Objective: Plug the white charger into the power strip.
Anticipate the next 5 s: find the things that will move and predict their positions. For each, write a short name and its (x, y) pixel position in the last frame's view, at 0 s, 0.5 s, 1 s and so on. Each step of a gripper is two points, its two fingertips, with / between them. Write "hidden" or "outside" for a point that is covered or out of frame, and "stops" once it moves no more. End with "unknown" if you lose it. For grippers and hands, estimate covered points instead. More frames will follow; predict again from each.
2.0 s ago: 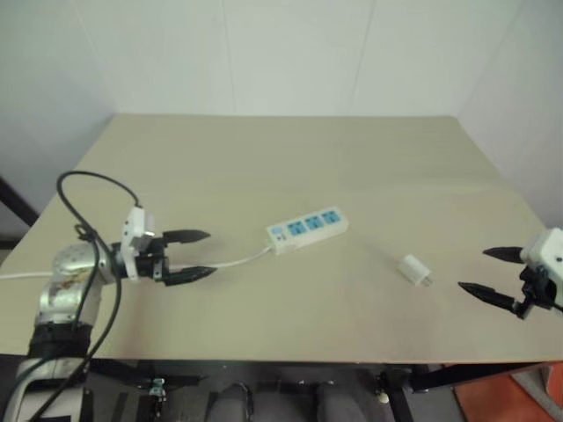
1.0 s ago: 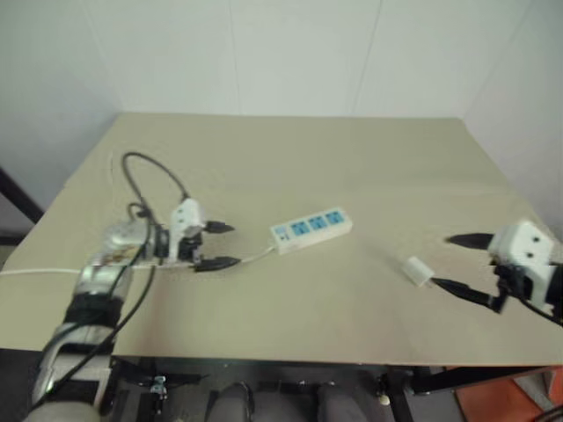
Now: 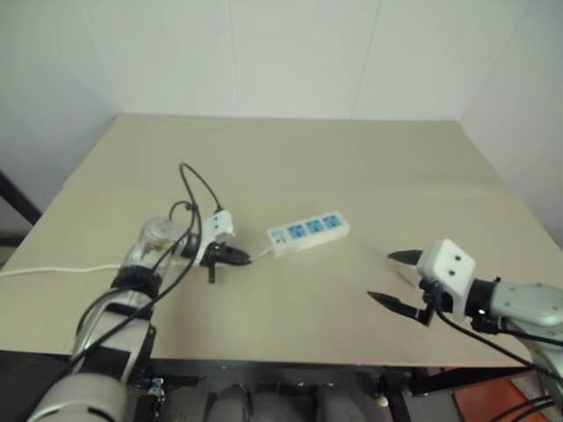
white power strip with blue sockets: (308, 234) (303, 241) (300, 247) (296, 252) (298, 253) (300, 253) (305, 258) (313, 263) stops
white charger: (414, 273) (414, 274) (416, 275) (417, 276) hidden hidden (420, 276) (423, 274) stops
left gripper: (250, 257)/(252, 262) (251, 256)/(256, 269) (254, 250)/(262, 273) (259, 245)/(271, 276) (263, 245)/(275, 274) (267, 245)/(280, 272) (274, 248)/(283, 276) (281, 249)/(287, 279) stops
right gripper: (386, 256)/(367, 292) (382, 255)/(363, 292) (380, 257)/(361, 294) (379, 258)/(360, 295) (380, 258)/(360, 293) (382, 257)/(361, 292) (404, 215)/(384, 256) (405, 244)/(387, 261) (410, 252)/(396, 270) (412, 256)/(398, 274) (415, 262)/(404, 274)

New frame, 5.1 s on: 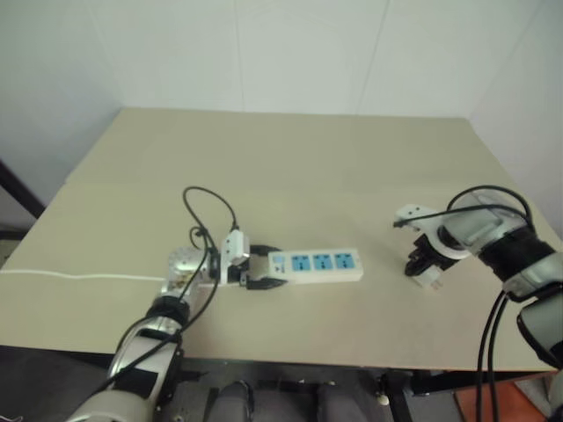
white power strip with blue sockets: (316, 266) (316, 273) (315, 275) (313, 275) (311, 275) (311, 275) (311, 276) (312, 277) (312, 279) (308, 280) (305, 280)
white charger: (427, 275) (410, 249) (326, 237) (300, 243) (295, 252) (295, 252) (296, 252) (298, 256) (299, 260) (294, 262) (291, 262)
left gripper: (282, 251)/(289, 281) (283, 255)/(287, 287) (283, 256)/(285, 287) (281, 256)/(283, 288) (279, 257)/(281, 288) (279, 257)/(281, 288) (279, 258)/(282, 289) (279, 258)/(283, 290) (280, 260)/(283, 292) (275, 261)/(279, 293) (273, 262)/(277, 293)
right gripper: (415, 264)/(406, 273) (398, 238)/(389, 247) (319, 221)/(310, 235) (297, 226)/(288, 240) (291, 236)/(283, 251) (290, 236)/(283, 251) (291, 236)/(284, 251) (293, 239)/(286, 254) (292, 245)/(287, 260) (286, 249)/(282, 264) (284, 248)/(280, 267)

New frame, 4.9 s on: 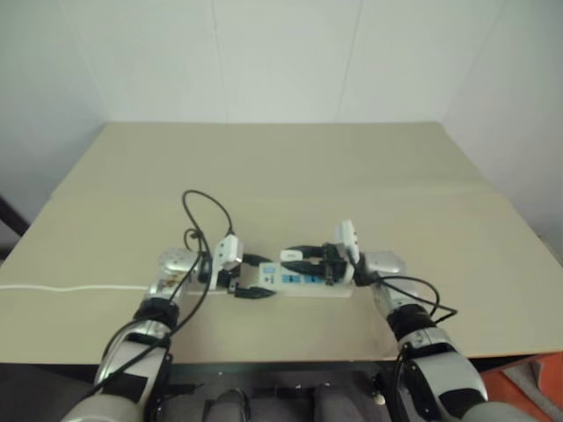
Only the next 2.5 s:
left gripper: (273, 262)/(277, 293) (273, 261)/(276, 294) (263, 257)/(260, 293) (223, 254)/(218, 293) (222, 253)/(217, 292) (224, 251)/(219, 288)
right gripper: (284, 249)/(280, 264) (287, 244)/(281, 276) (314, 237)/(309, 271) (388, 227)/(388, 270) (407, 248)/(407, 290) (412, 250)/(410, 291)

